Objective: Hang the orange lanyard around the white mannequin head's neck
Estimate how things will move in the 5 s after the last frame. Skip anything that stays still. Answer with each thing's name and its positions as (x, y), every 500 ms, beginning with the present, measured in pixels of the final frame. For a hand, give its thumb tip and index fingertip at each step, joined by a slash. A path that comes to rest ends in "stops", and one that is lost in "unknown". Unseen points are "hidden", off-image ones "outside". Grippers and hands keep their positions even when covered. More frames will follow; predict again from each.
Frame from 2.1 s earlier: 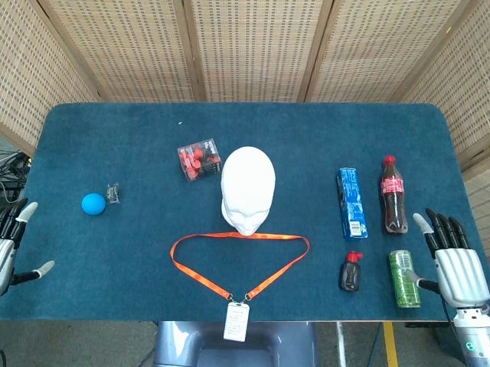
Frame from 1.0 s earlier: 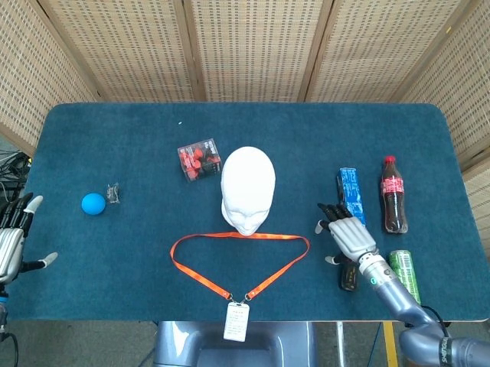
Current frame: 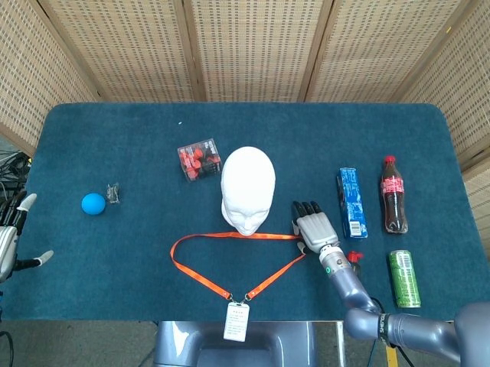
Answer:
orange lanyard with white badge: (239, 278) (239, 278) (240, 279) (240, 280) (240, 280) (240, 280) (241, 281) (241, 283) (238, 277) (233, 252) (234, 206)
left robot hand: (52, 252)/(35, 195) (53, 252)/(36, 195) (86, 248)/(79, 195) (167, 243)/(175, 216) (187, 243)/(193, 228) (193, 243)/(197, 235) (195, 241)/(197, 237) (196, 240)/(198, 236) (193, 230)/(196, 225) (185, 205)/(188, 200) (180, 176)/(183, 171)
right robot hand: (299, 244)/(296, 234) (298, 241)/(296, 236) (300, 242)/(298, 237) (299, 244)/(297, 239) (299, 244)/(297, 239) (301, 245)/(299, 240) (300, 247)/(298, 242) (295, 252)/(291, 247) (286, 249)/(282, 244) (280, 227)/(277, 221) (280, 193)/(278, 187)

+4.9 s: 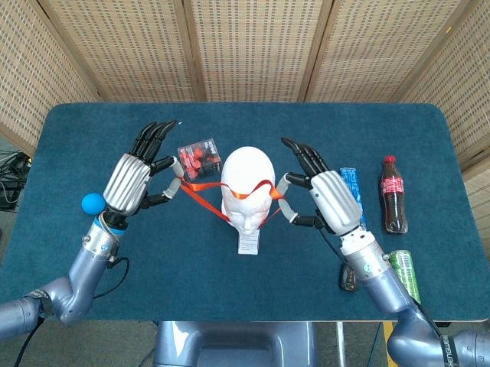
orange lanyard with white badge: (234, 209) (235, 196) (238, 191) (244, 209) stops
left robot hand: (179, 181)/(181, 176) (185, 156)/(188, 152) (185, 160)/(188, 120) (170, 170)/(166, 110) (108, 198)/(98, 137) (71, 240)/(55, 180) (75, 241)/(62, 183) stops
right robot hand: (280, 200)/(279, 194) (277, 165)/(277, 160) (290, 150)/(287, 137) (313, 158)/(321, 102) (366, 176)/(369, 127) (360, 236)/(347, 200) (309, 264)/(289, 235) (288, 268)/(269, 243) (284, 279)/(265, 255) (282, 284)/(262, 261) (266, 277)/(250, 257)

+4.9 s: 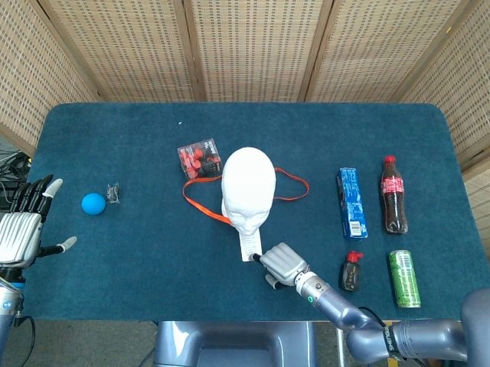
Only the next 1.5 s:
orange lanyard with white badge: (243, 210) (243, 216) (244, 234) (246, 245)
right robot hand: (267, 277)/(250, 257) (264, 283)/(248, 264) (268, 306)/(248, 289) (275, 319)/(255, 304)

